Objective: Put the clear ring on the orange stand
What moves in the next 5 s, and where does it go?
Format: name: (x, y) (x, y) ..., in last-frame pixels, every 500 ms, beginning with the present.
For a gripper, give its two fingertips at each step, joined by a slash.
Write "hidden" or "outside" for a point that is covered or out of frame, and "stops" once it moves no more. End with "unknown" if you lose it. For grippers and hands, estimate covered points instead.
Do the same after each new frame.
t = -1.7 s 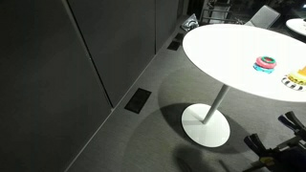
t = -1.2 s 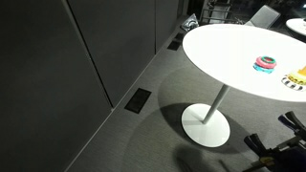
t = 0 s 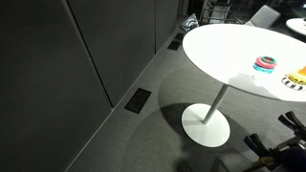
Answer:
gripper: outside outside/(298, 29) outside/(295, 38) outside/(294, 40) (300, 47)/(281, 47) (292, 59)/(273, 60) (289, 68)/(271, 69) (284, 70)/(265, 69) (280, 74)/(261, 73) (276, 76)/(257, 75) (274, 77)/(256, 76)

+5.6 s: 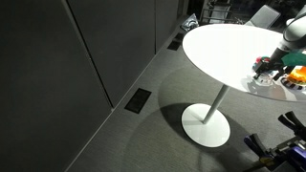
clear ring: (263, 79) (264, 78) (265, 73) (273, 64) (289, 50) (303, 39) hidden hidden hidden hidden hidden
gripper: (274, 79)/(256, 78) (273, 79)/(256, 79) (273, 76)/(256, 75) (282, 66)/(264, 67) (298, 52)/(279, 54) outside/(300, 43) outside outside outside outside outside

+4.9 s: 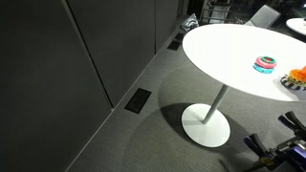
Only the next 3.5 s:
gripper: outside outside outside outside outside outside outside/(304, 49) outside/(300, 48)

